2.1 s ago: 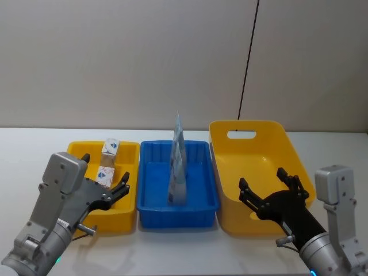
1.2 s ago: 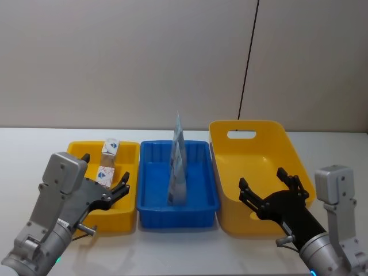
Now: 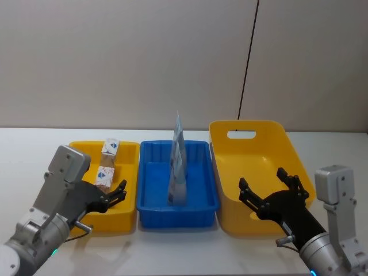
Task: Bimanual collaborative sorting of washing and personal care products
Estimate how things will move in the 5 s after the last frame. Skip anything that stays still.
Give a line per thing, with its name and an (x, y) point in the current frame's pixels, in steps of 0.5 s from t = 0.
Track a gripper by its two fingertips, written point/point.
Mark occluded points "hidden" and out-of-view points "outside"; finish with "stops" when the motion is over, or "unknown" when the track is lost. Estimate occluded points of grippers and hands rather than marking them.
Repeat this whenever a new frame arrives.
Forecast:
white box with red pattern: (103, 186) (103, 186) (103, 186) (103, 186) (103, 186) (103, 186) (103, 186) (103, 186) (102, 186) (100, 185) (97, 179)
robot's left gripper: (89, 164)/(123, 183) (83, 174)/(116, 191) (74, 182)/(107, 198) (78, 185)/(111, 200) (78, 184)/(111, 197) (80, 181)/(113, 194) (82, 181)/(115, 192) (84, 178)/(116, 189) (89, 178)/(114, 186) (94, 180)/(108, 184) (90, 173)/(103, 178)

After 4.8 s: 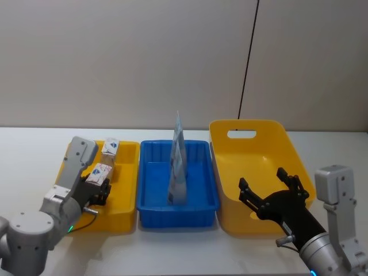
white box with red pattern: (98, 183) (94, 171) (94, 161) (98, 159) (114, 168) (132, 187) (137, 198) (137, 203) (137, 205) stops
robot's left gripper: (92, 177)/(105, 182) (88, 160)/(101, 168) (89, 149)/(100, 159) (93, 146)/(102, 158) (111, 152)/(118, 167) (132, 172)/(135, 188) (135, 183)/(138, 199) (136, 188)/(138, 205) (136, 190)/(137, 207) stops
robot's right gripper: (241, 180)/(278, 169) (241, 180)/(278, 169) (241, 180)/(278, 169) (241, 180)/(278, 169) (241, 180)/(278, 169) (241, 180)/(278, 169) (241, 180)/(278, 169) (241, 180)/(278, 169) (241, 180)/(278, 169) (243, 179)/(281, 168) (244, 169)/(280, 158)

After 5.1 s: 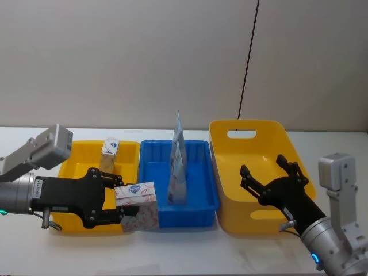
robot's right gripper: (242, 167)/(278, 156) (229, 167)/(260, 151) (214, 178)/(239, 154) (202, 195)/(220, 164) (193, 218)/(201, 180) (184, 232)/(185, 191) (174, 228)/(176, 188) (164, 228)/(168, 188) (155, 229)/(159, 189) (146, 231)/(151, 191) (141, 236)/(145, 194)

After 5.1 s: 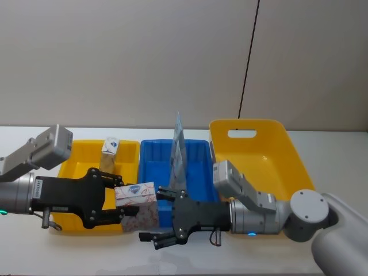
white box with red pattern: (137, 207) (136, 209) (136, 211) (142, 208) (166, 195) (199, 175) (230, 154) (256, 135) (262, 126) (252, 122) (255, 111)
robot's left gripper: (137, 191)/(137, 209) (137, 191)/(137, 209) (137, 188)/(138, 212) (136, 180)/(138, 221) stops
robot's right gripper: (139, 235)/(143, 195) (134, 227)/(137, 203) (133, 225)/(136, 209) (137, 223)/(140, 207) (161, 209)/(165, 194) (194, 189)/(199, 175) (224, 165)/(232, 154) (251, 145)/(261, 136) (256, 137)/(267, 130) (245, 132)/(256, 126) (250, 117)/(262, 112)

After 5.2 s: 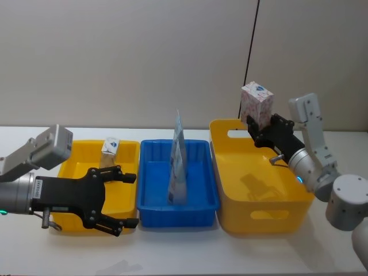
white box with red pattern: (256, 106) (254, 109) (255, 114) (255, 121) (251, 139) (246, 165) (241, 190) stops
robot's right gripper: (250, 116)/(261, 111) (248, 118)/(259, 114) (250, 123)/(262, 120) (250, 130)/(261, 127) (250, 132)/(265, 129) (247, 130)/(276, 124) (244, 120)/(275, 114) (242, 113)/(276, 107) (240, 132)/(275, 125) (226, 153)/(261, 143) (208, 171)/(242, 159)

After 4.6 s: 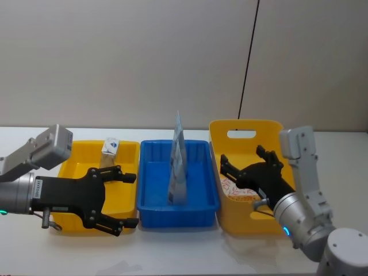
pale blue stand-up pouch: (178, 177) (178, 177) (178, 177) (178, 177) (178, 177) (178, 177) (178, 177) (178, 177) (178, 177) (173, 176) (170, 176)
robot's right gripper: (222, 157)/(257, 147) (205, 174)/(239, 160) (193, 184)/(226, 169) (184, 189)/(216, 173) (182, 190)/(214, 173) (178, 182)/(210, 166) (169, 180)/(201, 164) (163, 175)/(195, 159) (162, 169)/(187, 158) (167, 166)/(177, 161) (168, 167)/(170, 167)

